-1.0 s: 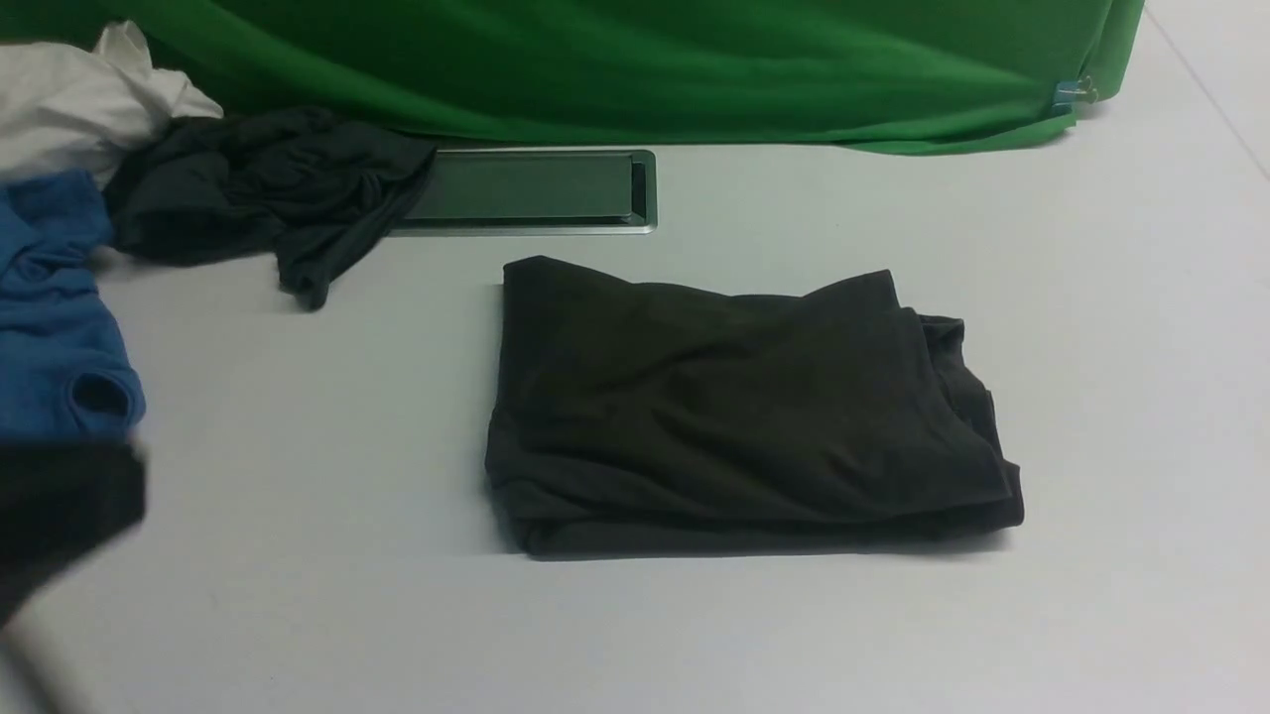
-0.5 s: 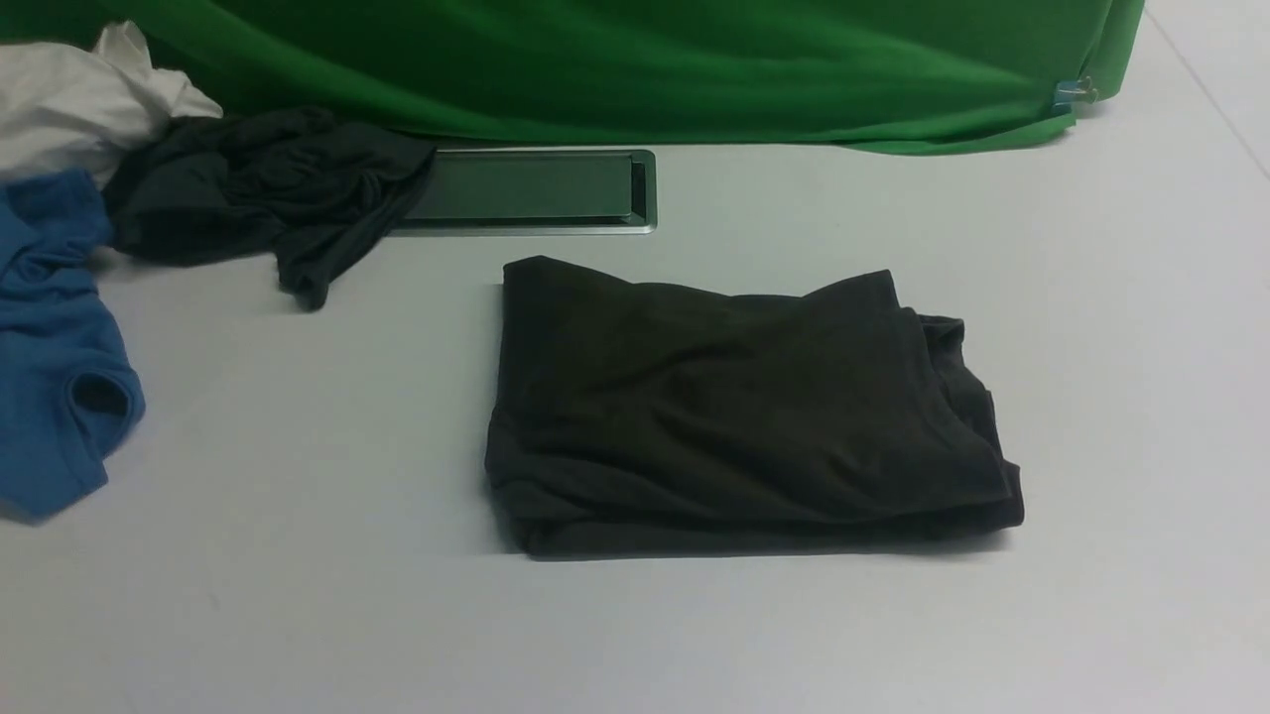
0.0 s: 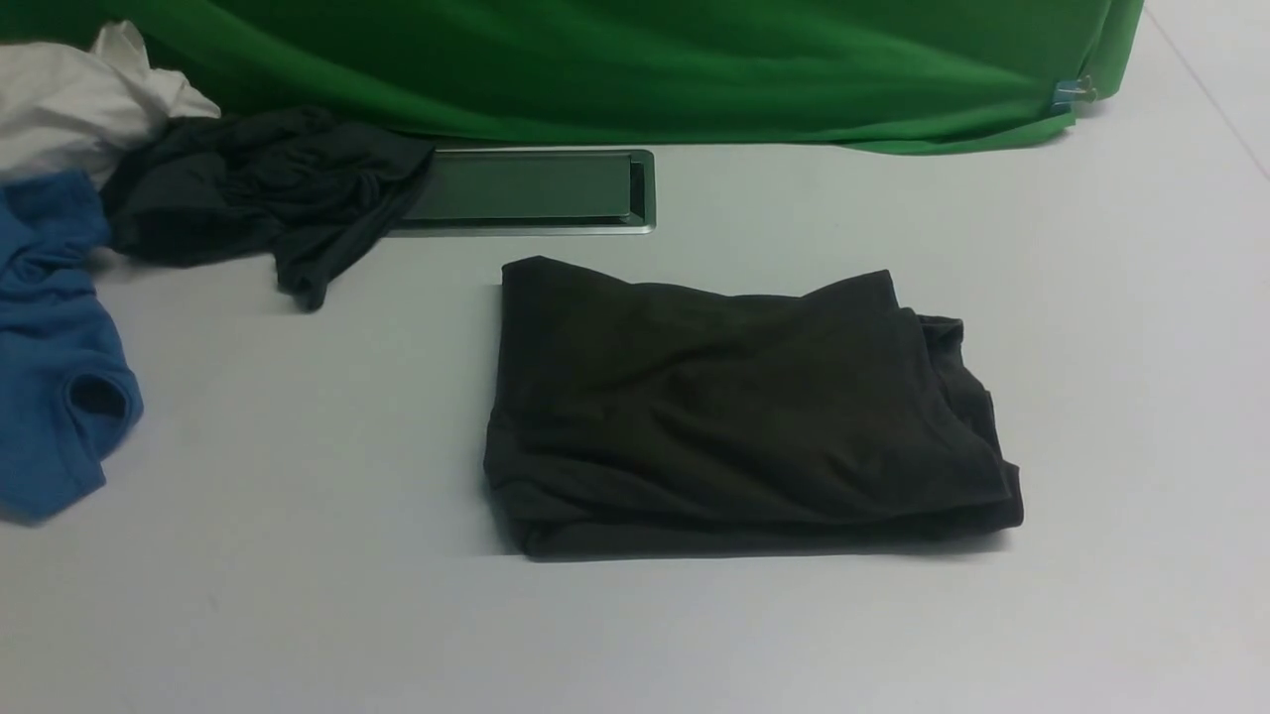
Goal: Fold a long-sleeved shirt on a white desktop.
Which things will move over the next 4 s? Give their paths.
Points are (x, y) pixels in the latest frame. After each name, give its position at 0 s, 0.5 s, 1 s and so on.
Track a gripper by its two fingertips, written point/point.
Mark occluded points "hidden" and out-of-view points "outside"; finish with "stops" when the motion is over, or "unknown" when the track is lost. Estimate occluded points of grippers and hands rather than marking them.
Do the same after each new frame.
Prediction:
robot's left gripper: outside (91, 622)/(95, 622) (76, 611)/(80, 611) stops

